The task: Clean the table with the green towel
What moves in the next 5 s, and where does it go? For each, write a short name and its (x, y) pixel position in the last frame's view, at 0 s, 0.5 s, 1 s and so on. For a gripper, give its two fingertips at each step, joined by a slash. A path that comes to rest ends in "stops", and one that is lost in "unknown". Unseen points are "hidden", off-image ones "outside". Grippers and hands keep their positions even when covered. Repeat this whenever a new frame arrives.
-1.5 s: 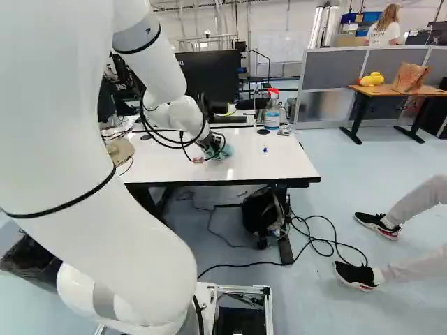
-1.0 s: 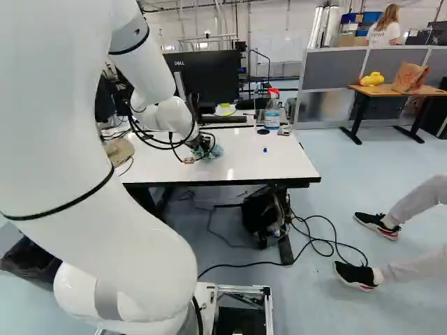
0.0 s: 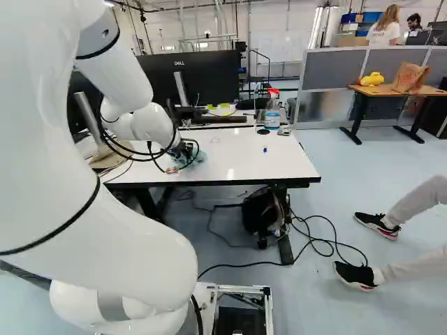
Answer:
green towel: (190, 158) (193, 151) (196, 144) (200, 138) (204, 134) (208, 130) (210, 129) (211, 133) (212, 137) stops
robot's right gripper: (187, 159)/(192, 159) (188, 157)/(193, 157) (194, 145)/(198, 145) (199, 138)/(203, 138) (203, 134)/(207, 134) (207, 130)/(211, 130) (209, 127)/(213, 127) (210, 133)/(214, 133) (211, 139)/(214, 139) (211, 141)/(214, 141) (211, 143)/(214, 143)

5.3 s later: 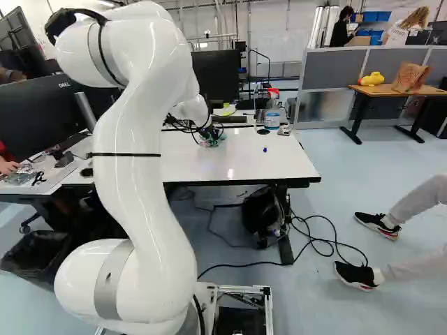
green towel: (213, 139) (217, 135) (216, 134) (212, 134) (211, 137) (216, 136) (221, 135) (226, 133) (222, 133) (219, 133) (216, 134)
robot's right gripper: (214, 141)/(217, 141) (218, 137)/(222, 138) (216, 135)/(219, 135) (210, 136)/(214, 136) (212, 140)/(216, 140) (219, 141)/(223, 141) (227, 139)/(231, 139) (228, 135)/(231, 136) (225, 133)/(228, 133) (218, 133)/(221, 133) (212, 136)/(216, 137)

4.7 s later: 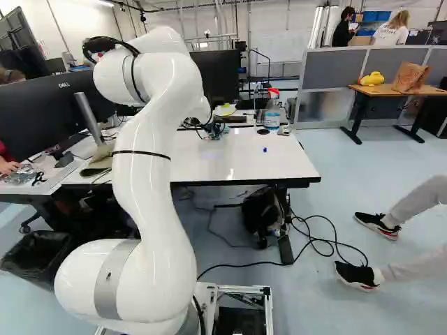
green towel: (217, 133) (216, 135) (214, 138) (213, 140) (210, 140) (208, 140) (205, 143) (203, 146) (203, 146) (206, 137) (210, 131)
robot's right gripper: (216, 134)/(219, 135) (210, 138)/(214, 138) (210, 142)/(214, 142) (217, 143)/(221, 143) (214, 141)/(218, 141) (206, 139)/(209, 139) (202, 144)/(206, 144) (199, 147)/(204, 147) (200, 147)/(204, 147) (203, 138)/(207, 138) (208, 131)/(212, 131)

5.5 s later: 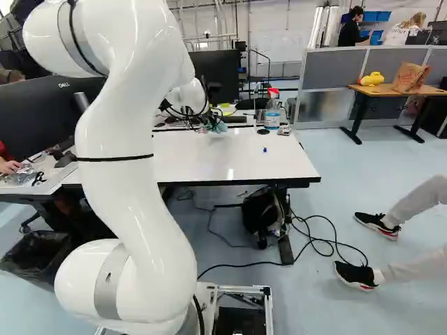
green towel: (214, 127) (214, 126) (213, 129) (213, 132) (212, 134) (213, 135) (213, 135) (213, 135) (213, 136) (216, 136) (218, 134)
robot's right gripper: (213, 127)/(216, 127) (212, 125)/(216, 125) (211, 129)/(214, 129) (212, 134)/(215, 134) (211, 137)/(215, 137) (215, 138)/(218, 138) (220, 136)/(224, 137) (215, 136)/(219, 136) (211, 139)/(215, 139) (219, 138)/(222, 139) (219, 135)/(222, 135)

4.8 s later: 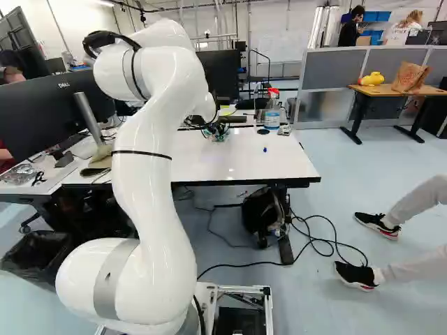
green towel: (219, 135) (217, 132) (214, 132) (208, 132) (206, 136) (204, 139) (204, 141) (204, 139) (200, 136) (192, 138) (182, 141)
robot's right gripper: (220, 136)/(223, 137) (215, 135)/(218, 135) (212, 133)/(215, 133) (205, 131)/(209, 131) (203, 135)/(207, 135) (201, 139)/(205, 139) (201, 141)/(205, 141) (201, 140)/(205, 140) (198, 135)/(202, 135) (190, 139)/(194, 138) (179, 140)/(184, 140)

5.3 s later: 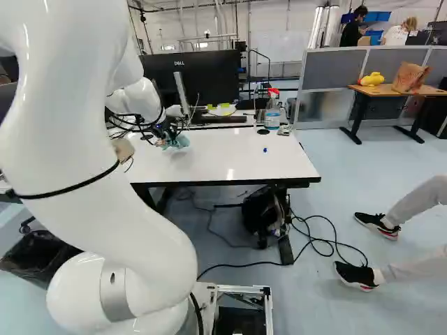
green towel: (175, 142) (165, 146) (163, 156) (163, 159) (164, 161) (164, 162) (164, 162) (164, 162) (164, 162) hidden hidden
robot's right gripper: (173, 142)/(177, 142) (162, 146)/(166, 145) (154, 146)/(171, 144) (152, 146)/(181, 143) (161, 147)/(190, 145) (171, 147)/(200, 146) (177, 147)/(207, 147) (179, 148)/(208, 148) (181, 150)/(210, 149) (185, 152)/(214, 152) (189, 155)/(218, 155)

